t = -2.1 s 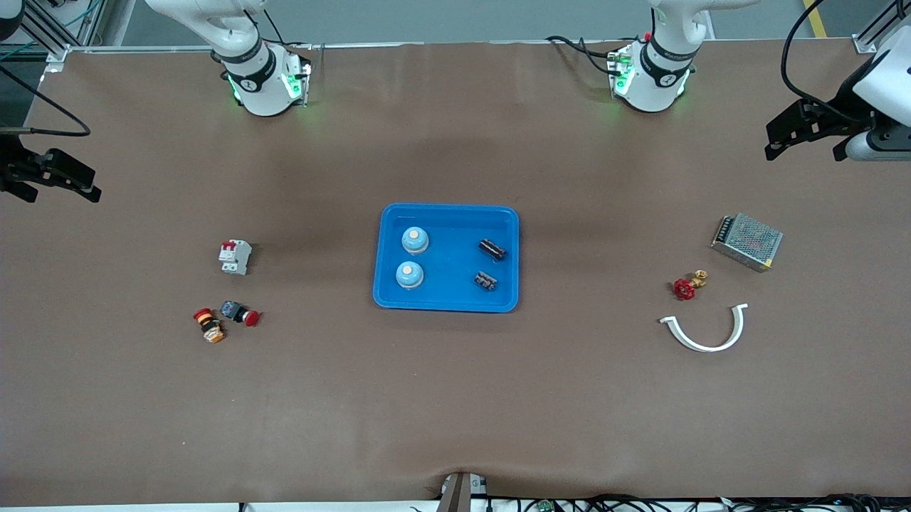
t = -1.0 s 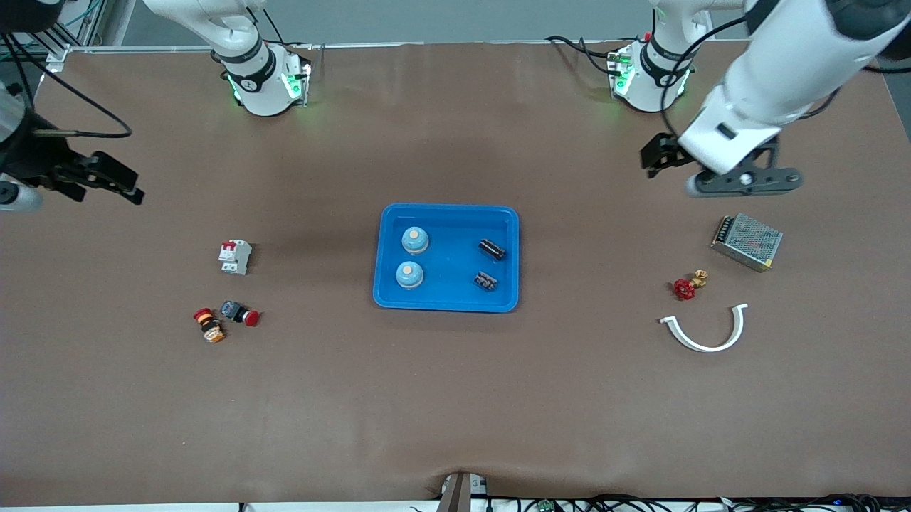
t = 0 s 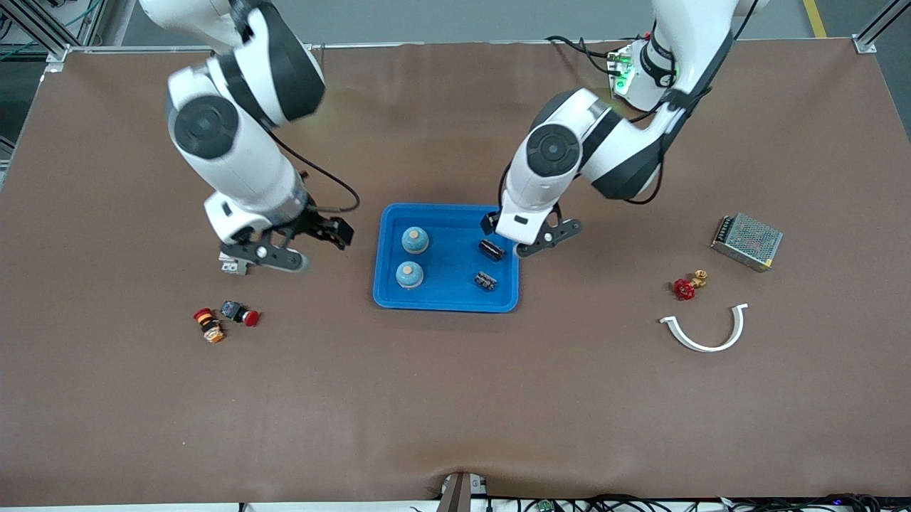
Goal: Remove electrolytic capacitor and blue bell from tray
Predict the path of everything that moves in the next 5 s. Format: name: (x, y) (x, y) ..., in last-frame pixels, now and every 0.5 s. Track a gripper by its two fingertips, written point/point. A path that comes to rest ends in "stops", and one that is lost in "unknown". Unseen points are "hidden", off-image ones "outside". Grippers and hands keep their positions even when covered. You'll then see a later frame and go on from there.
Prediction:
robot's left gripper: (496, 229)/(533, 212) (478, 250)/(507, 227) (479, 254)/(498, 232) (487, 252)/(494, 244) (495, 267)/(502, 258) (553, 277)/(561, 267) (623, 291)/(634, 282) (680, 298)/(691, 290) (700, 316)/(711, 309) stops
robot's right gripper: (295, 234)/(341, 243) (338, 261)/(382, 267) (345, 279)/(387, 280) (379, 280)/(419, 278) (379, 281)/(417, 280) (390, 277)/(427, 274) (389, 276)/(425, 274) (389, 277)/(425, 274) (389, 276)/(425, 274) (396, 276)/(421, 274) (397, 277)/(421, 275)

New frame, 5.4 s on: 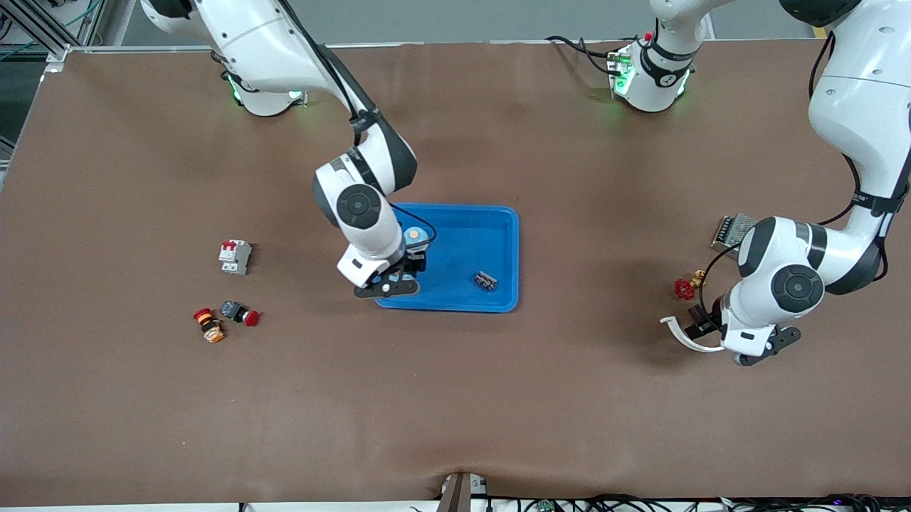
light blue bell: (404, 276) (336, 278) (242, 276) (200, 274) (179, 273) (163, 272) (169, 272) (175, 273) stops
robot's left gripper: (694, 330)/(726, 312) (680, 335)/(712, 314) (638, 339)/(666, 312) (573, 326)/(597, 295) (513, 306)/(534, 274) (483, 291)/(501, 263) (477, 287)/(491, 265) (479, 283)/(485, 273) (477, 289)/(485, 279) (501, 286)/(510, 276) (566, 277)/(577, 268)
robot's right gripper: (388, 276)/(414, 273) (320, 280)/(348, 272) (221, 282)/(248, 267) (151, 280)/(175, 261) (139, 285)/(161, 265) (151, 280)/(171, 261) (161, 281)/(180, 262) (168, 282)/(187, 265) (163, 286)/(189, 262) (149, 284)/(178, 258) (142, 280)/(178, 258)

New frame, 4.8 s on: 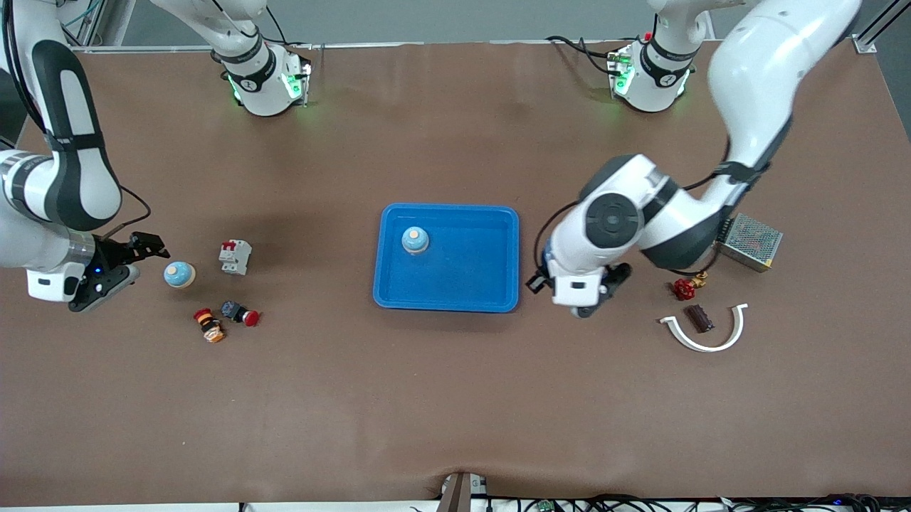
robot's left gripper: (538, 278)/(548, 268) (588, 273)/(600, 264) (625, 262)/(637, 253) (642, 254)/(654, 246) (654, 250)/(666, 243) (666, 247)/(678, 241) (673, 250)/(684, 244) (670, 253)/(689, 244) (670, 274)/(704, 256) (689, 291)/(727, 270) (711, 294)/(756, 275)
robot's right gripper: (133, 279)/(166, 255) (184, 273)/(224, 258) (260, 256)/(301, 253) (343, 240)/(383, 243) (370, 246)/(409, 250) (386, 243)/(423, 247) (392, 240)/(428, 243) (394, 244)/(430, 246) (397, 244)/(432, 246) (404, 245)/(431, 246) (405, 245)/(430, 247)

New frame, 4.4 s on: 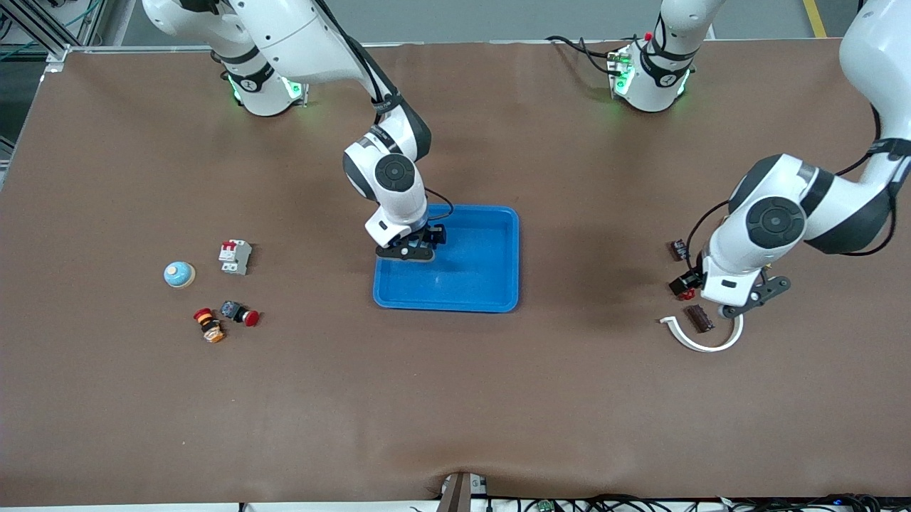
light blue bell: hidden hidden hidden (310, 262) (262, 269) hidden hidden (281, 270) stops
robot's left gripper: (682, 288)/(718, 267) (706, 295)/(748, 276) (708, 291)/(757, 274) (670, 293)/(718, 277) (658, 279)/(708, 263) (716, 244)/(771, 235) (735, 192)/(791, 187) (733, 184)/(790, 180) stops
robot's right gripper: (400, 243)/(434, 245) (405, 245)/(430, 247) (398, 246)/(424, 248) (323, 257)/(352, 254) (246, 276)/(274, 265) (255, 277)/(280, 266) (260, 277)/(285, 266) (268, 280)/(292, 270) (265, 282)/(295, 268) (260, 280)/(295, 264) (238, 262)/(276, 246)

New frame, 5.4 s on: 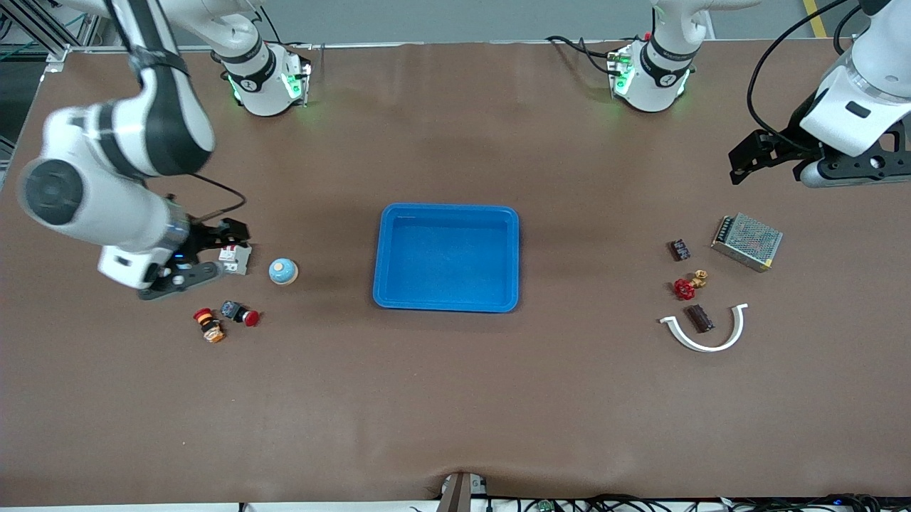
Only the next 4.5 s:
robot's left gripper: (734, 181)/(792, 177) (735, 181)/(792, 177) (735, 181)/(792, 177) (735, 181)/(792, 177) (735, 181)/(793, 177) (735, 181)/(793, 177) (735, 181)/(793, 177) (736, 181)/(793, 177) (746, 179)/(805, 176) (751, 174)/(810, 170)
robot's right gripper: (202, 259)/(246, 243) (101, 260)/(157, 247) (21, 254)/(83, 249) (13, 256)/(73, 258) (12, 232)/(69, 235) (20, 211)/(78, 212) (26, 210)/(83, 211) stops

